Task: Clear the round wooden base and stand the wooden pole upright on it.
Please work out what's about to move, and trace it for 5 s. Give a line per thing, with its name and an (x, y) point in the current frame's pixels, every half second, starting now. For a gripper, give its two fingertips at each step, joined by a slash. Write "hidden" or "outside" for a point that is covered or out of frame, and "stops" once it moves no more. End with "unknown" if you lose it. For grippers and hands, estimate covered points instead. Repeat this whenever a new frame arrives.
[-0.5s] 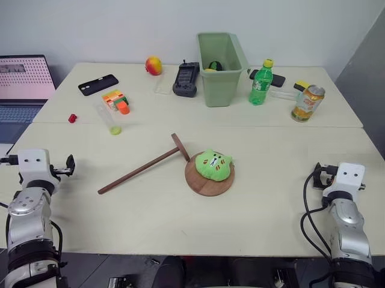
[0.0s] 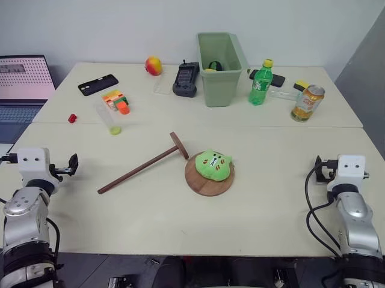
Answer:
green plush toy: (214, 166) (214, 165) (215, 165) (226, 154) (244, 135) (263, 116) (259, 120) (260, 123) stops
wooden pole with disc top: (150, 163) (148, 160) (147, 157) (141, 154) (135, 151) (129, 149) (128, 148) (132, 146) (131, 146) (131, 145) (148, 113)
left gripper: (76, 154)/(2, 156) (119, 170)/(76, 156) (162, 186)/(151, 157) (174, 183)/(168, 151) (177, 174)/(170, 143) (180, 165)/(173, 134) (151, 151)/(140, 127) (140, 142)/(126, 126) (144, 148)/(133, 136) (142, 144)/(136, 138) (158, 119)/(153, 114)
right gripper: (318, 155)/(362, 160) (271, 167)/(298, 157) (225, 179)/(235, 155) (225, 166)/(232, 146) (244, 144)/(251, 129) (262, 122)/(270, 112) (239, 146)/(245, 125) (221, 174)/(226, 145) (218, 185)/(224, 154) (220, 181)/(227, 150) (228, 180)/(235, 150)

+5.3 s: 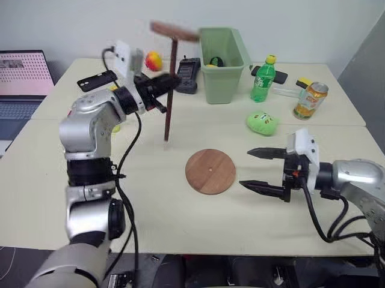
green plush toy: (262, 124) (263, 124) (264, 125) (264, 125) (263, 125) (259, 129) (254, 133) (251, 136) (251, 134) (251, 131) (251, 130)
wooden pole with disc top: (172, 65) (189, 86) (205, 107) (212, 113) (217, 118) (212, 124) (206, 129) (201, 133) (200, 131) (198, 128) (197, 127)
left gripper: (180, 82)/(177, 76) (198, 101)/(195, 96) (217, 120)/(213, 116) (223, 127)/(219, 123) (226, 133)/(223, 128) (222, 139)/(219, 134) (217, 143)/(214, 138) (212, 146)/(209, 141) (211, 146)/(209, 140) stops
right gripper: (239, 182)/(247, 152) (236, 184)/(248, 157) (234, 187)/(249, 162) (235, 187)/(251, 164) (236, 187)/(253, 165) (232, 187)/(250, 164) (231, 187)/(249, 163) (230, 186)/(248, 163) (229, 186)/(245, 162) (227, 186)/(243, 162) (226, 187)/(241, 162)

